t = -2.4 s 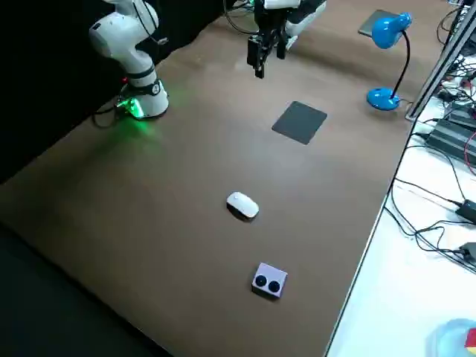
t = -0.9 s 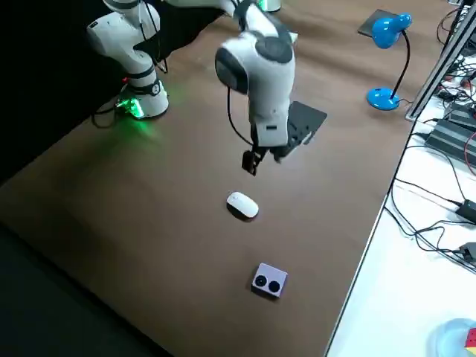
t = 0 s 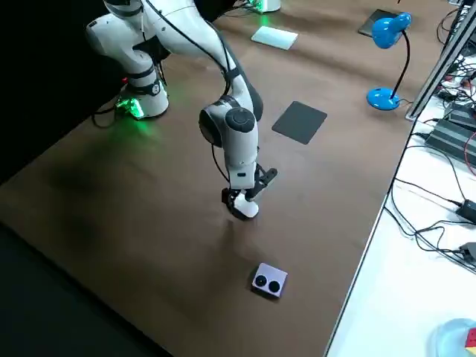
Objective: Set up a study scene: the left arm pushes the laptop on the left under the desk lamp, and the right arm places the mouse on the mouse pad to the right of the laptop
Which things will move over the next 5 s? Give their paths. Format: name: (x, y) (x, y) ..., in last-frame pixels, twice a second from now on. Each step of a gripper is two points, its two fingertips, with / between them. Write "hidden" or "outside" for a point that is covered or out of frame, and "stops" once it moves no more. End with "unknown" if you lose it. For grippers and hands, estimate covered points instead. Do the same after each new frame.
white computer mouse: (242, 205) (242, 205) (242, 205) (257, 189) (281, 161) (306, 133) (312, 124) (309, 124) stops
closed silver laptop: (383, 25) (383, 25) (383, 25) (382, 28) (379, 31) (377, 35) (372, 41) (366, 49) (360, 56) (355, 63) (350, 71)
left gripper: (231, 210)/(252, 193) (232, 211)/(250, 196) (233, 213)/(248, 199) (248, 196)/(262, 183) (272, 168)/(285, 156) (297, 140)/(309, 128) (303, 130)/(315, 119) (301, 130)/(313, 119) (299, 130)/(311, 118) (302, 128)/(315, 114) (303, 125)/(317, 109)
right gripper: outside outside (385, 10)/(401, 13) (385, 12)/(400, 16) (383, 15)/(398, 19) (382, 18)/(397, 23) (377, 24)/(393, 28) (371, 31)/(387, 35) (365, 37)/(382, 42) (358, 44)/(375, 49) (351, 50)/(368, 56)

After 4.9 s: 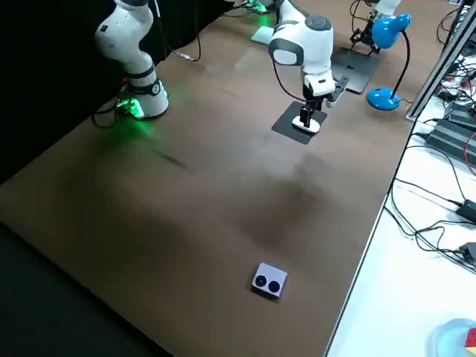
closed silver laptop: (350, 70) (345, 77) (340, 82) (334, 86) stops
left gripper: (305, 126)/(318, 110) (290, 118)/(305, 100) (283, 102)/(300, 83) (277, 85)/(295, 67) (273, 78)/(292, 59) stops
right gripper: (352, 49)/(369, 55) (346, 56)/(363, 61) (341, 60)/(357, 65) (335, 63)/(351, 68) (338, 60)/(354, 65) (347, 50)/(365, 56) outside outside outside outside outside

